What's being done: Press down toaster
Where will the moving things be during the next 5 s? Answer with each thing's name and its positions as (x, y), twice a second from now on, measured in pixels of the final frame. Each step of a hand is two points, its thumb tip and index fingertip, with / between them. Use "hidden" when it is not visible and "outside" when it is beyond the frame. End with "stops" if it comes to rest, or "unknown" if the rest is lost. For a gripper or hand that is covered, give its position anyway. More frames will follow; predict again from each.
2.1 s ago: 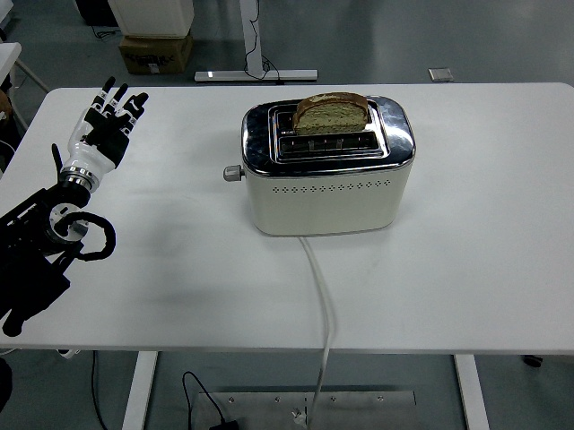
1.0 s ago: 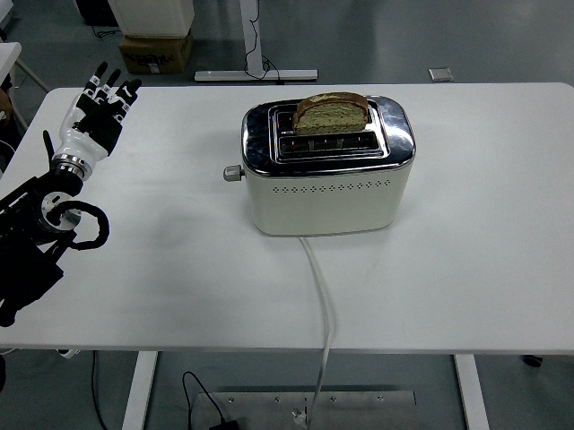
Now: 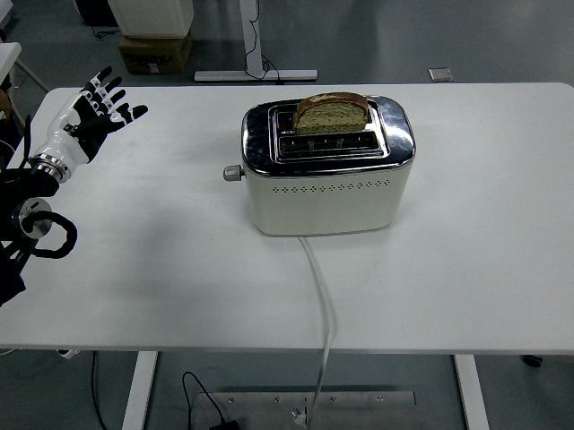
silver toaster lever: (233, 173) (233, 173) (233, 173) (233, 173) (233, 173) (233, 173) (233, 173) (233, 173) (233, 174) (234, 179) (235, 185)
black and white robot hand: (146, 108)/(110, 68) (137, 131)/(113, 75) (130, 148)/(119, 75) (136, 184)/(145, 103) (146, 218)/(174, 137) (164, 240)/(199, 167) (175, 243)/(208, 171) (186, 242)/(219, 170) (193, 244)/(226, 173) (196, 249)/(229, 178) (199, 256)/(231, 186)

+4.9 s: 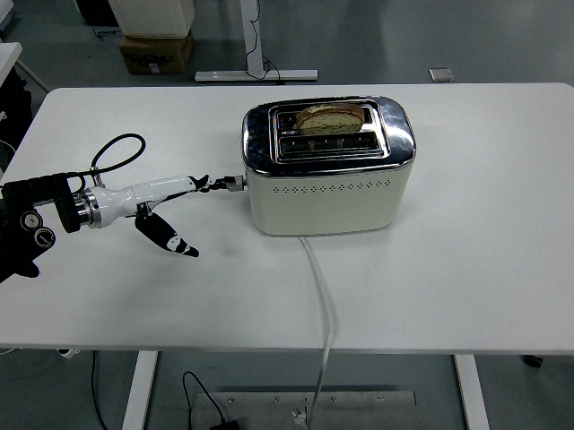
silver toaster lever: (235, 184) (236, 189) (237, 193) (235, 192) (233, 172) stops
slice of bread: (330, 125) (329, 131) (328, 132) (322, 126) (325, 111) (328, 117) stops
black and white robot hand: (198, 254)/(231, 185) (200, 262)/(231, 193) (202, 267)/(233, 199) (198, 272)/(229, 205) (198, 270)/(225, 203) (194, 260)/(218, 191) (160, 196)/(159, 127) (126, 130)/(103, 70) (106, 85)/(67, 46) (111, 77)/(74, 47) (122, 78)/(87, 58)

